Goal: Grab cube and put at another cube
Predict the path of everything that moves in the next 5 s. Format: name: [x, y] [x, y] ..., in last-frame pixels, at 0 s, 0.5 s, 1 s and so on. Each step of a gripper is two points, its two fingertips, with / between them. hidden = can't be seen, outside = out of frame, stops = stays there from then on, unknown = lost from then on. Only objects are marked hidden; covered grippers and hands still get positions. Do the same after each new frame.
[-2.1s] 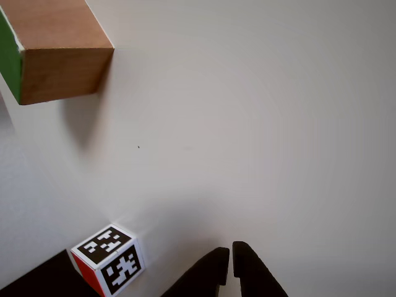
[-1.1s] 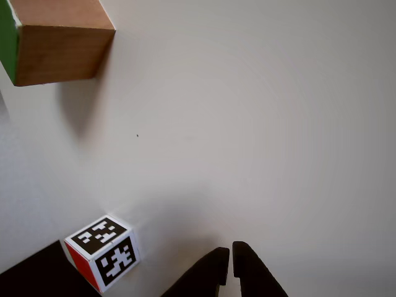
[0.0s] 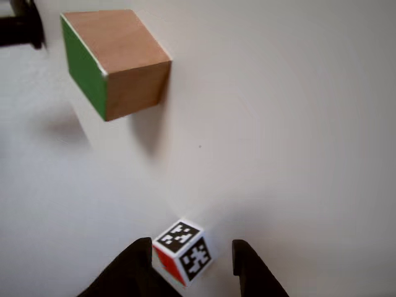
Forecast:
wooden block with green face: [114, 62] [131, 92] [148, 122] [165, 152] [180, 195] [159, 232] [156, 244] [168, 243] [173, 243] stops
black gripper: [149, 238]/[236, 241] [141, 237]/[236, 239] [133, 237]/[236, 238] [124, 236]/[236, 237] [88, 242]/[236, 237] [64, 247]/[236, 237] [75, 246]/[236, 238] [99, 241]/[236, 238] [108, 239]/[236, 238] stops

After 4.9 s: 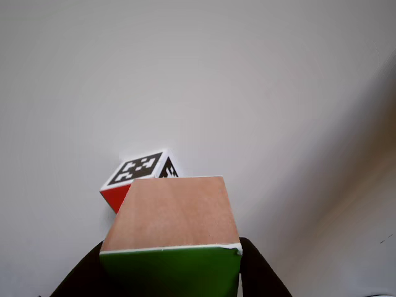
wooden block with green face: [173, 243] [173, 244] [173, 244] [173, 244] [173, 244] [172, 245] [172, 245] [170, 226] [200, 152] [259, 146] [222, 189]
black gripper: [108, 239]/[236, 238] [108, 240]/[236, 238] [108, 240]/[236, 239] [108, 240]/[236, 239] [108, 240]/[236, 239] [108, 240]/[236, 239] [102, 241]/[236, 239] [79, 245]/[236, 238] [101, 242]/[236, 238] [173, 239]/[236, 240] [218, 246]/[236, 242]

